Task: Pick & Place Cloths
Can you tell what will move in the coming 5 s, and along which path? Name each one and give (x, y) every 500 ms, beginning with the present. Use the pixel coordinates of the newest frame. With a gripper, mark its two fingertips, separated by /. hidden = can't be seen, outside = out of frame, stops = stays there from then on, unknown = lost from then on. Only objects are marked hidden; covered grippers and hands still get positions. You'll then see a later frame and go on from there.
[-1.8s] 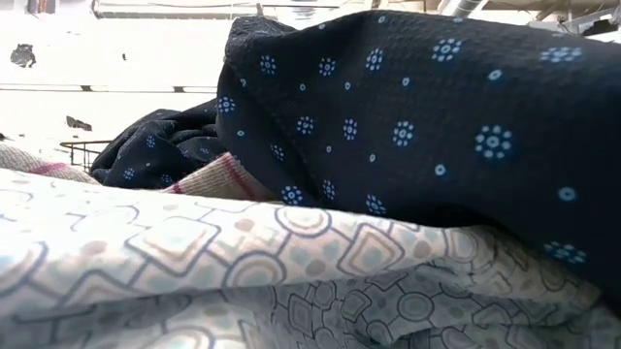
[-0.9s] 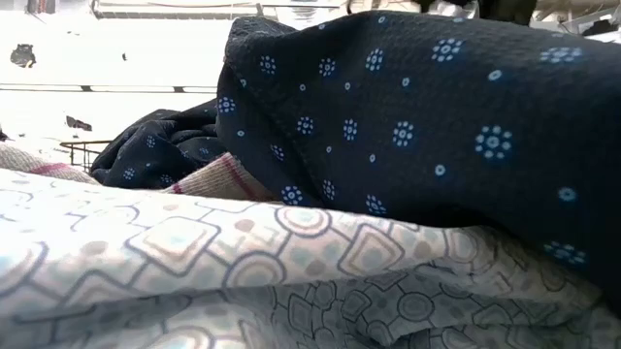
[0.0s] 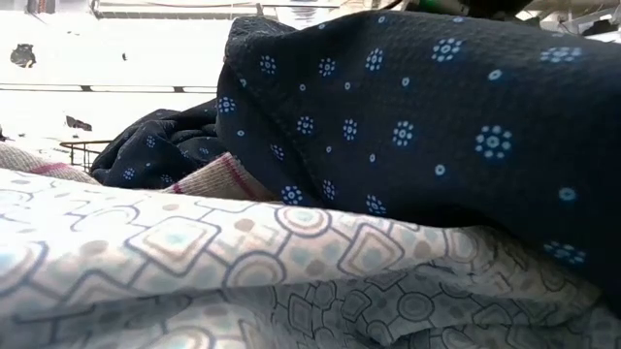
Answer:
gray sock: hidden hidden hidden hidden (353, 34) (352, 34) (351, 34) (351, 34) (350, 34) (349, 31) (281, 27)
robot's left gripper: outside outside outside outside outside (289, 7)/outside (307, 22)/outside (328, 26)/outside (354, 33)/outside (360, 26)/(362, 8) outside
robot's right gripper: (389, 184)/(409, 190) (387, 201)/(390, 201) (378, 147)/(378, 147) (365, 46)/(365, 46) (349, 9)/(349, 9) (347, 10)/(347, 10) (347, 10)/(347, 10) (348, 14)/(348, 14) (348, 13)/(348, 13) (347, 11)/(347, 11) outside

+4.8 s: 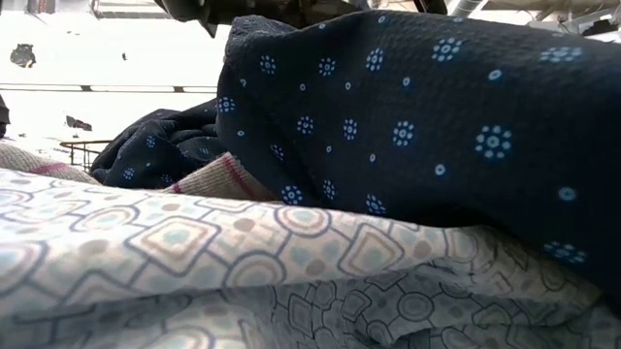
navy floral garment: (398, 136) (398, 136) (398, 136) (398, 136) (398, 136) (398, 136) (398, 136) (398, 136) (395, 138) (383, 147) (357, 108)
gray sock: (347, 29) (182, 24) hidden hidden hidden hidden hidden hidden hidden hidden hidden
beige striped sock: (184, 186) (184, 186) (184, 186) (184, 186) (184, 186) (184, 186) (184, 186) (184, 186) (183, 187) (173, 190) (204, 159)
robot's left gripper: (356, 16)/(356, 16) outside outside outside outside outside outside outside outside outside (11, 9)/outside
robot's right gripper: (346, 6)/(346, 7) outside outside outside outside outside/(354, 8) (396, 55)/(413, 81) (345, 89)/(361, 117) (279, 81)/(313, 131) (236, 185)/(271, 200) (279, 8)/(280, 8)

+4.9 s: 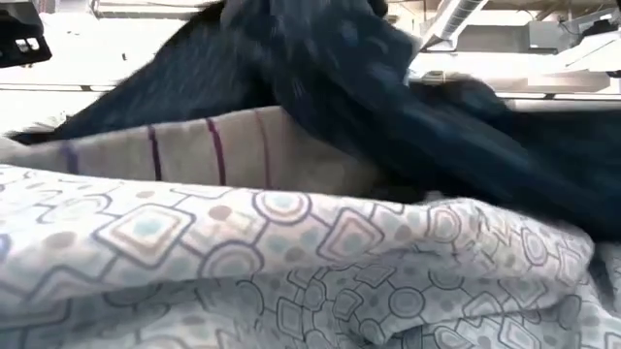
navy floral garment: (359, 111) (351, 92) (437, 82) (445, 90) (447, 104) (426, 141) (427, 168) stops
beige striped sock: (199, 158) (223, 165) stops
robot's left gripper: (2, 8)/outside (51, 19)/outside (87, 31)/outside (114, 39)/outside (116, 41)/outside (116, 41)/outside (119, 41)/outside (127, 44)/outside stops
robot's right gripper: (257, 35)/(258, 36) outside outside outside (433, 36)/(433, 35) (415, 120)/(416, 120) (444, 188)/(444, 188) (456, 191)/(469, 188) (411, 89)/(430, 100) (397, 114)/(417, 120) (409, 128)/(422, 132)

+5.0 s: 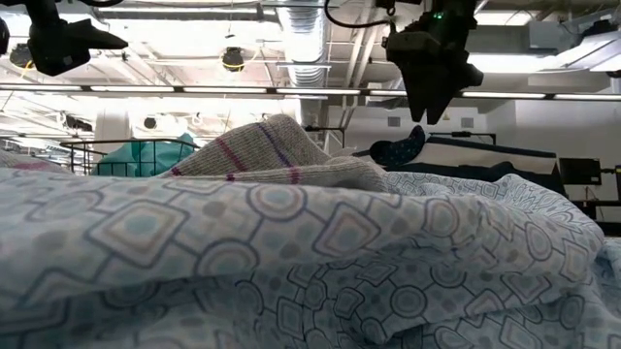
navy floral garment: (427, 170) (427, 170) (427, 170) (427, 170) (430, 165) (435, 158) hidden hidden hidden hidden hidden
robot's left gripper: (127, 44)/outside (127, 44)/outside (127, 43)/outside (127, 43)/outside (127, 43)/outside (128, 43)/outside (133, 42)/outside (137, 41)/outside (140, 42)/outside (138, 43)/outside (129, 40)/outside
robot's right gripper: (409, 128)/(422, 132) (414, 130)/(415, 130) (408, 112)/(419, 115) (407, 135)/(421, 138) (414, 126)/(414, 127) (456, 138)/(456, 138) (439, 219)/(439, 219) (427, 172)/(440, 173) (425, 73)/(440, 92) outside/(364, 34) (236, 51)/(253, 119)

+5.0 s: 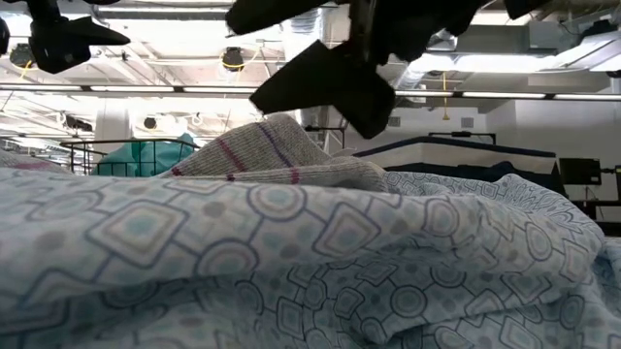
beige striped sock: (223, 165) (213, 176) (192, 50) (193, 4) (203, 7) (209, 16) (209, 21) hidden hidden hidden hidden
white geometric-print cloth: (296, 260) (303, 258) (309, 257) stops
robot's left gripper: (129, 40)/outside (127, 39)/outside (127, 39)/outside outside (190, 3)/outside (217, 51)/(205, 5) (207, 19)/(207, 18) outside outside outside outside
robot's right gripper: (236, 51)/(253, 119) (282, 220)/(297, 243) (267, 126)/(268, 128) outside (234, 4)/(234, 5) (233, 2)/(233, 2) (233, 1)/(234, 3) outside outside outside (282, 1)/(294, 41)

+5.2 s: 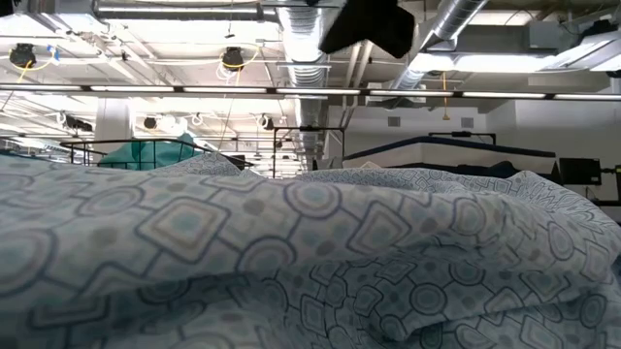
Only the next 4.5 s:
white geometric-print cloth: (310, 257) (310, 257) (310, 256) (302, 240) (280, 202) (259, 163) (381, 113) (439, 91) (428, 107) (400, 131)
robot's left gripper: outside outside outside outside outside (141, 3)/outside (145, 5)/outside (152, 13)/outside stops
robot's right gripper: (305, 23)/(317, 64) (351, 120)/(360, 142) (350, 169)/(360, 183) (340, 221)/(351, 228) (281, 58)/(282, 59) outside outside outside (410, 28)/(410, 28) (438, 96)/(439, 96)

